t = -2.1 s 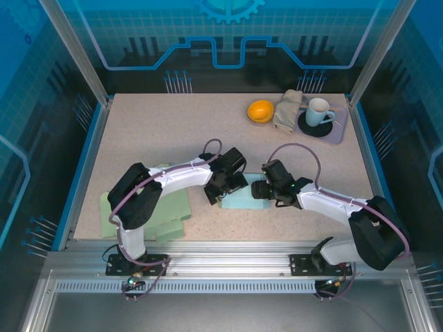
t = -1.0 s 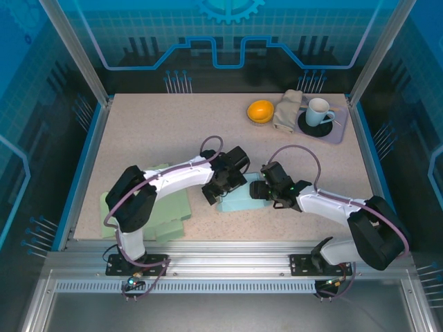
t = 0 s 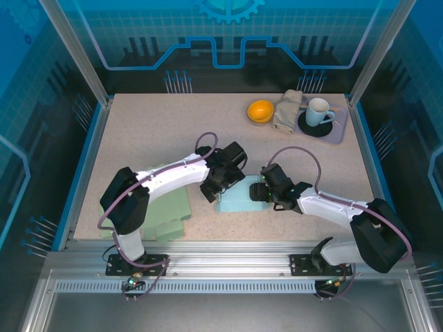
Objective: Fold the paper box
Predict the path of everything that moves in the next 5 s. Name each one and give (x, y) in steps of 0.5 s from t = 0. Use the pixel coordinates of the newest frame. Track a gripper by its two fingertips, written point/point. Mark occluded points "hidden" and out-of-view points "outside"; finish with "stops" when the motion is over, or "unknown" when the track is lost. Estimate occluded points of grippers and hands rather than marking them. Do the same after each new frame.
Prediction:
robot's left gripper: (215, 196)/(236, 181) (217, 204)/(237, 189) (218, 206)/(237, 190) (219, 206)/(237, 191) (219, 205)/(236, 191) (219, 203)/(235, 189) (219, 202)/(235, 188) stops
robot's right gripper: (254, 191)/(270, 190) (254, 191)/(269, 190) (254, 191)/(269, 190) (254, 191)/(269, 190) (255, 191)/(270, 190) (260, 195)/(276, 194) (258, 201)/(269, 200) (256, 200)/(263, 200) (256, 201)/(262, 200) (257, 201)/(262, 200) (255, 197)/(261, 195)

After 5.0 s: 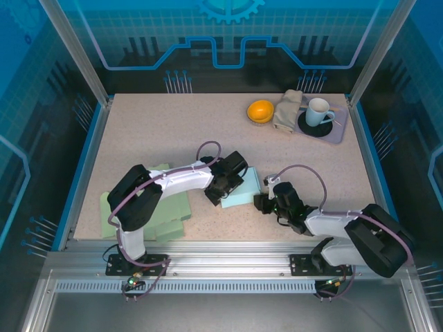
robot's left gripper: (219, 199)/(234, 186) (218, 198)/(233, 183) (218, 197)/(232, 183) (218, 197)/(233, 183) (218, 195)/(232, 181) (218, 196)/(232, 181) (218, 195)/(232, 180) (218, 175)/(241, 166) (223, 156)/(239, 156) (224, 162)/(239, 165) (222, 167)/(237, 169)
robot's right gripper: (255, 197)/(261, 195) (254, 194)/(262, 192) (263, 195)/(268, 195) (256, 194)/(258, 194) (244, 193)/(245, 193) (235, 196)/(236, 196) (233, 194)/(235, 194) (253, 188)/(255, 189) (264, 173)/(264, 173) (262, 177)/(262, 177) (256, 180)/(256, 180)

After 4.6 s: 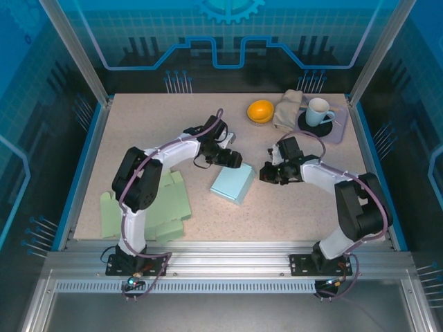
light blue paper box: (233, 183) (234, 183) (234, 183) (236, 182) (239, 181) (242, 182) stops
robot's left gripper: (222, 162)/(238, 165) (222, 167)/(237, 170) (226, 169)/(240, 172) (229, 170)/(244, 172) (231, 170)/(245, 171) (233, 170)/(248, 172) (234, 170)/(251, 171) (224, 180)/(241, 180) (226, 189)/(243, 189) (224, 195)/(241, 190) (225, 197)/(242, 190)
robot's right gripper: (261, 177)/(261, 177) (256, 179)/(256, 179) (256, 176)/(256, 176) (255, 174)/(255, 174) (253, 171)/(253, 171) (260, 173)/(260, 173) (266, 181)/(266, 181) (269, 196)/(269, 196) (256, 203)/(256, 203) (251, 203)/(251, 203) (251, 202)/(251, 202)

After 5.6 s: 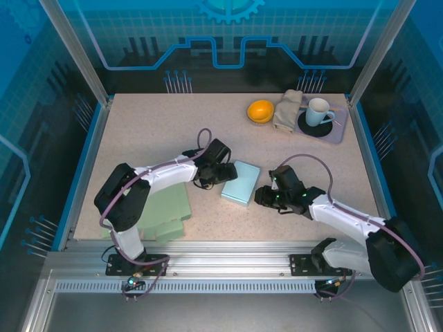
light blue paper box: (241, 183) (243, 180) (245, 177) (248, 174) (272, 164) (290, 157) stops
robot's left gripper: (213, 183)/(232, 177) (219, 201)/(238, 196) (224, 201)/(241, 195) (230, 188)/(246, 182) (255, 172)/(271, 168) (268, 158)/(284, 156) (249, 158)/(267, 157) (156, 169)/(176, 162) (141, 190)/(162, 182) stops
robot's right gripper: (256, 197)/(262, 198) (260, 163)/(272, 160) (247, 161)/(256, 157) (255, 163)/(265, 161) (285, 160)/(296, 163) (300, 152)/(310, 158) (309, 146)/(321, 151) (245, 177)/(256, 172) (196, 211)/(207, 207) (188, 212)/(200, 212) (182, 211)/(193, 215)

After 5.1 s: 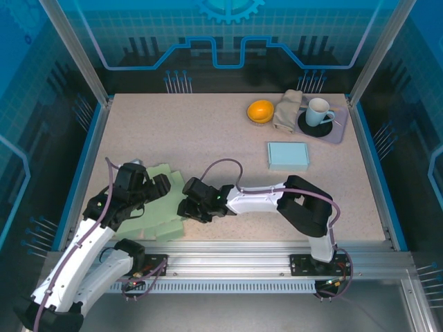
green flat paper box blank: (147, 207) (147, 207) (176, 165) (204, 165) (222, 165) (222, 162) (219, 159) (216, 159) (219, 165) stops
robot's left gripper: (144, 190)/(164, 182) (145, 191)/(164, 183) (143, 182)/(163, 174) (154, 152)/(175, 152) (180, 151)/(186, 155) (186, 157)/(187, 157) (185, 159)/(185, 159) (184, 160)/(184, 161) (187, 163)/(187, 163) stops
robot's right gripper: (182, 213)/(192, 216) (187, 215)/(187, 215) (212, 169)/(212, 169) (248, 143)/(248, 143) (254, 146)/(254, 146) (249, 153)/(254, 140) (233, 150)/(236, 131) (243, 136)/(249, 116) (229, 144)/(231, 128) (235, 137)/(238, 121) (235, 135)/(237, 125)

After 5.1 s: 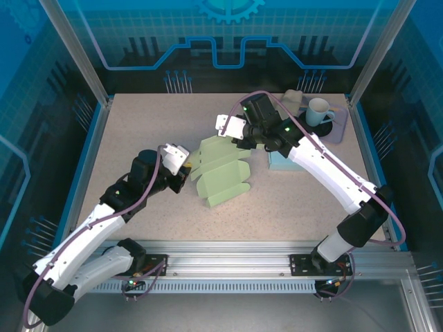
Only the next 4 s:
green flat paper box blank: (221, 167) (221, 167) (221, 169) (221, 170) (218, 163) (221, 163) (227, 168) (231, 180) (235, 192)
robot's left gripper: (189, 165)/(190, 165) (190, 165)/(190, 166) (190, 166)/(190, 166) (190, 167)/(190, 167) (187, 166)/(192, 170) (164, 154)/(174, 156) (172, 155)/(182, 155) (175, 165)/(184, 166) (186, 166)/(197, 167)
robot's right gripper: (235, 135)/(237, 126) (235, 136)/(236, 128) (233, 137)/(234, 132) (232, 138)/(233, 134) (235, 139)/(235, 139) (258, 146)/(258, 146) (255, 143)/(255, 143) (248, 160)/(248, 160) (243, 163)/(243, 163)

